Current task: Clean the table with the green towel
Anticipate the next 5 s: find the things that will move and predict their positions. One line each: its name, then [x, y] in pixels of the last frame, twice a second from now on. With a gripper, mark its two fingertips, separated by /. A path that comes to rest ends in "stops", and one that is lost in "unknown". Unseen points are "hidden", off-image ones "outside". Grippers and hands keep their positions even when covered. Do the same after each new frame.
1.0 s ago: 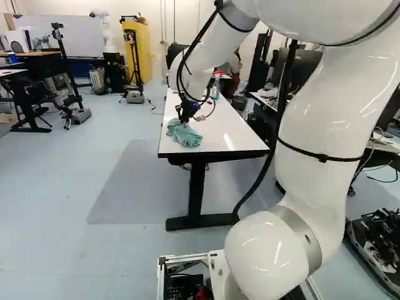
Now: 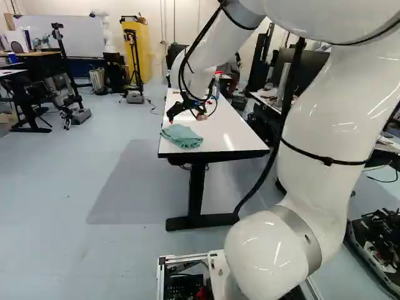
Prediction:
robot's right gripper: [172, 123]/[196, 120] [181, 120]/[206, 118] [191, 120]/[216, 119] [201, 120]/[226, 120] [208, 121]/[232, 121] [207, 121]/[232, 122] [207, 123]/[231, 123] [206, 126]/[231, 126] [205, 129]/[230, 129] [205, 133]/[231, 133] [205, 135]/[231, 135]

